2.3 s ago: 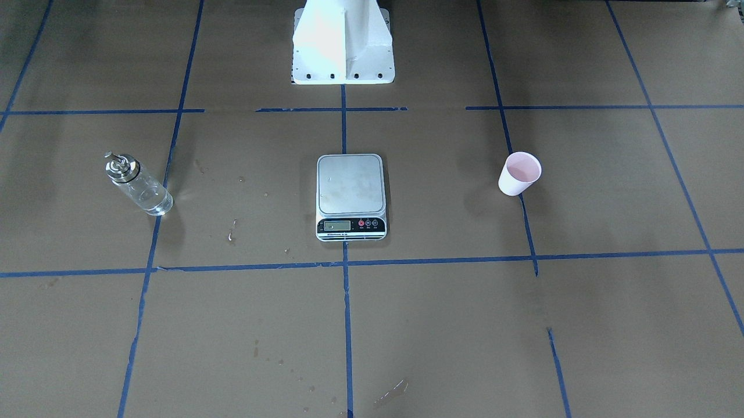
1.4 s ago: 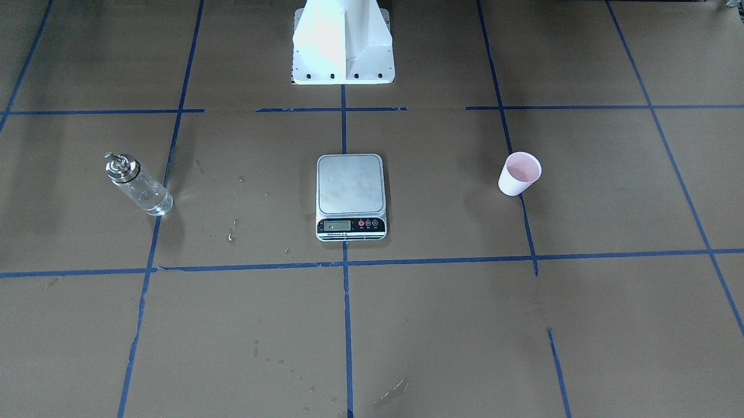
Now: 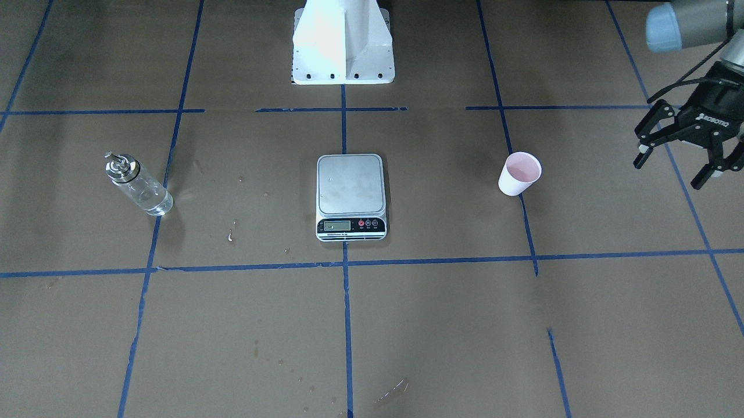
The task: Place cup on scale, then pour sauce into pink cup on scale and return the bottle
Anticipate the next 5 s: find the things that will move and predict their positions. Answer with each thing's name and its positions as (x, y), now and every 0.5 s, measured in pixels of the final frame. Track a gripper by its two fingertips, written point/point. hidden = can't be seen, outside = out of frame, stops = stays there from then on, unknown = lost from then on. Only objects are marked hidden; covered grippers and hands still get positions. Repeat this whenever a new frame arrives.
pink cup: (518, 174) (518, 174) (518, 174) (515, 173) (512, 171) (490, 170) (430, 170) (373, 172) (351, 174) stops
robot's left gripper: (695, 188)/(640, 168) (594, 176)/(552, 167) (556, 173)/(533, 172) (555, 171)/(534, 170) (539, 168)/(531, 168) (522, 169)/(521, 169) (458, 170)/(458, 169) (381, 166)/(380, 166) (369, 168)/(368, 168) (370, 167)/(364, 167) (406, 152)/(365, 147)

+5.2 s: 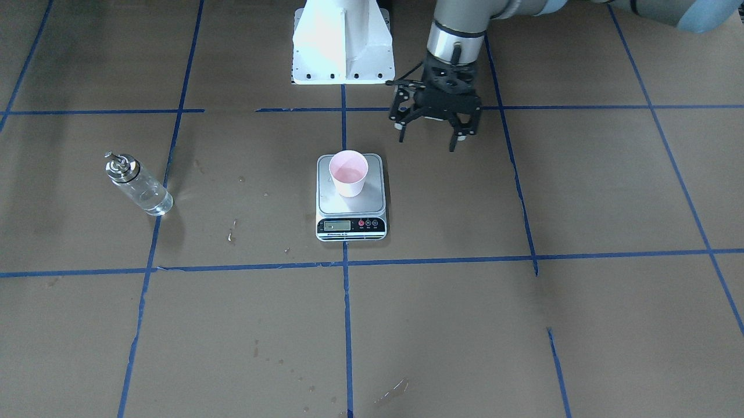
robot's left gripper: (448, 149)/(402, 140) (627, 171)/(570, 157) outside outside outside stops
robot's right gripper: outside outside (76, 103)/(25, 107) (171, 100)/(126, 101) (192, 120)/(151, 124) (171, 153)/(132, 158) (166, 161)/(125, 165) (164, 168)/(120, 173) (162, 174)/(117, 180) (159, 177)/(114, 181) (155, 179)/(110, 183)

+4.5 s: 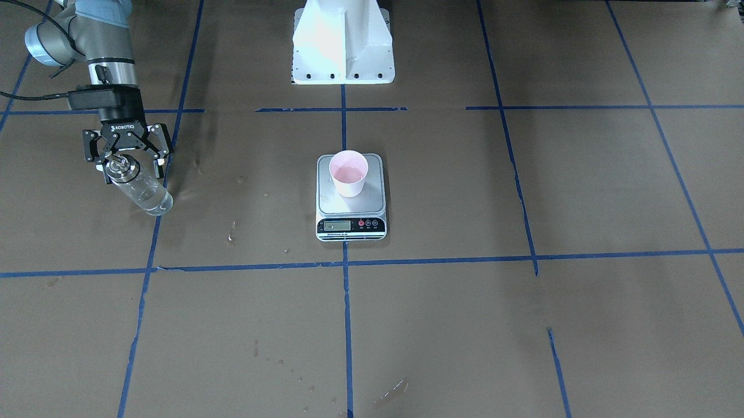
clear bottle with metal spout: (139, 186) (135, 186) (131, 187) (126, 188) (122, 189) (143, 189) (204, 185) (256, 180) (257, 176) stops
robot's right gripper: (159, 177)/(113, 181) (155, 179)/(110, 183) (144, 185)/(111, 188) (142, 180)/(105, 184) (139, 186)/(99, 191) (153, 195)/(113, 199) (241, 187)/(214, 183) (281, 181)/(271, 173) (282, 181)/(285, 170) (276, 179)/(287, 167) (274, 178)/(287, 166)

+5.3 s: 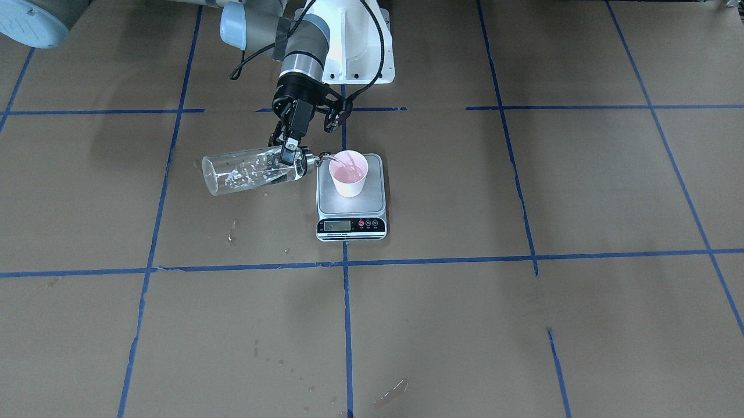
clear bottle with metal spout: (257, 170) (257, 170) (257, 171) (258, 173) (260, 173) (262, 170) (259, 171) (241, 181) (208, 184) (178, 185) (164, 187)
robot's right gripper: (274, 178)/(287, 166) (274, 178)/(287, 165) (275, 178)/(287, 166) (278, 179)/(286, 167) (282, 179)/(283, 168) (285, 169)/(269, 161) (290, 164)/(262, 160) (266, 179)/(231, 179) (228, 187)/(191, 191) (192, 184)/(157, 188) (169, 185)/(135, 189)

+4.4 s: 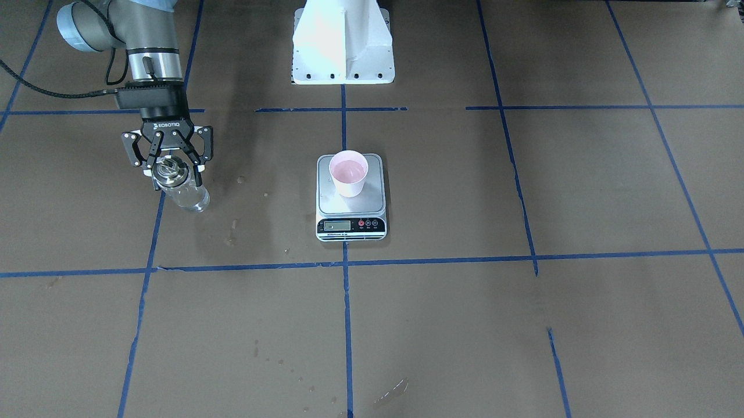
clear bottle with metal spout: (181, 185) (167, 186) (155, 188) stops
robot's right gripper: (199, 185)/(163, 189) (172, 184)/(138, 188) (169, 187)/(135, 190) (171, 187)/(137, 190) (167, 189)/(133, 192) (174, 184)/(127, 188) (182, 174)/(136, 179) (164, 158)/(120, 165) (112, 149)/(66, 160) (12, 165)/outside outside

